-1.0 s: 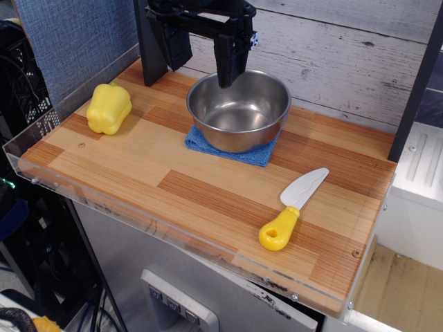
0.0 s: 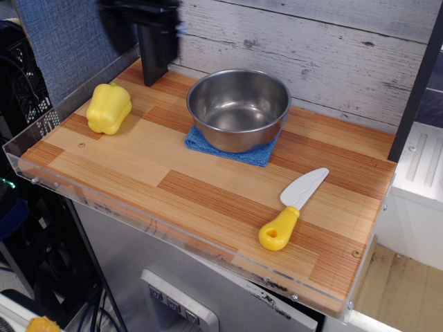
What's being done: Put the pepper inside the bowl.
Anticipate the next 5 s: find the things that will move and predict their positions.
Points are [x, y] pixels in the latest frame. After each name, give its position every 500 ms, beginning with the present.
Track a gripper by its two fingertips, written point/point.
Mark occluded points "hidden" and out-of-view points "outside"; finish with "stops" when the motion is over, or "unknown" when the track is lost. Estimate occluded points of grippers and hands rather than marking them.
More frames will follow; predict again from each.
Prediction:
yellow bell pepper: [109, 109] [109, 109] [109, 109] [105, 110] [101, 110] [100, 108] [100, 108] [103, 109] [117, 112] [120, 113] [117, 100]
black robot gripper: [124, 53]/[162, 68] [97, 81]/[134, 92] [102, 105]/[139, 118] [103, 111]/[139, 124] [92, 107]/[129, 119] [76, 91]/[113, 101] [53, 86]/[89, 95] [62, 95]/[96, 105] [94, 105]/[129, 116] [97, 120]/[132, 129] [97, 111]/[131, 122]

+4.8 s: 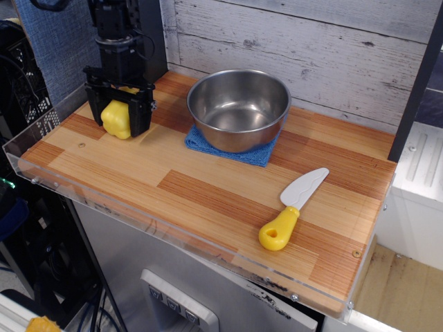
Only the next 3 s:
yellow bell pepper: [124, 113] [107, 80] [91, 15] [196, 46] [250, 66] [238, 81] [238, 103]
black robot gripper: [102, 124]/[137, 135] [89, 92]/[123, 102] [76, 26]/[116, 37] [176, 58]/[211, 71] [227, 77]/[260, 93] [214, 82]/[247, 99] [207, 73]/[243, 92]

